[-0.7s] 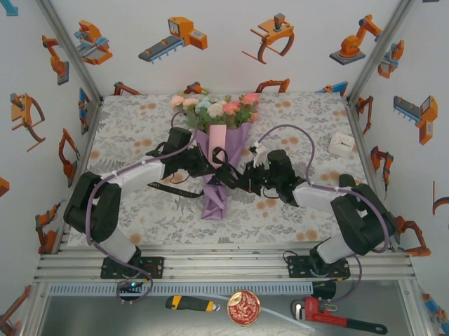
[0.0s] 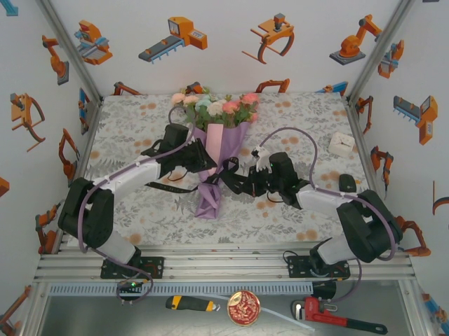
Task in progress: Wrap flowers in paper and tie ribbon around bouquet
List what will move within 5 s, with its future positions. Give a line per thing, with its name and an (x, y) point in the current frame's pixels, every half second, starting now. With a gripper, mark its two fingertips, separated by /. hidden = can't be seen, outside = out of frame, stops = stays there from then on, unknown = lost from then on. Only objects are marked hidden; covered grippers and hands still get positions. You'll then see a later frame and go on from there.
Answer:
flower bouquet in purple paper: (214, 144) (214, 144) (214, 144) (208, 145) (201, 147) (203, 147) (206, 148) stops
black ribbon with gold lettering: (210, 181) (210, 181) (210, 181) (205, 180) (199, 179) (199, 182) (198, 184) (189, 189) (192, 193) (197, 194) (202, 194)
robot's left gripper: (207, 156)/(212, 153) (227, 133)/(233, 135) (229, 146)/(237, 153) (233, 151)/(233, 151) (199, 145)/(199, 145) (208, 152)/(212, 152) (195, 144)/(195, 144) (154, 159)/(154, 159) (137, 169)/(137, 169) (137, 173)/(137, 173) (151, 174)/(151, 174)
robot's right gripper: (241, 178)/(241, 178) (240, 179)/(240, 179) (239, 178)/(239, 178) (240, 178)/(240, 178) (242, 177)/(242, 177) (243, 177)/(243, 177) (238, 180)/(238, 180) (229, 194)/(229, 194) (240, 203)/(240, 203) (258, 200)/(258, 200) (273, 197)/(275, 198)

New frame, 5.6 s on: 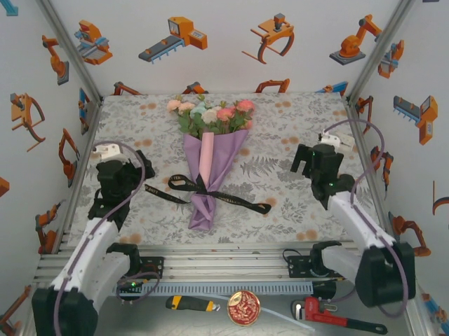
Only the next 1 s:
robot's left gripper: (116, 160)/(141, 152) (117, 166)/(139, 160) (126, 159)/(149, 156)
robot's right gripper: (302, 152)/(327, 159) (307, 162)/(330, 167) (306, 156)/(329, 161)

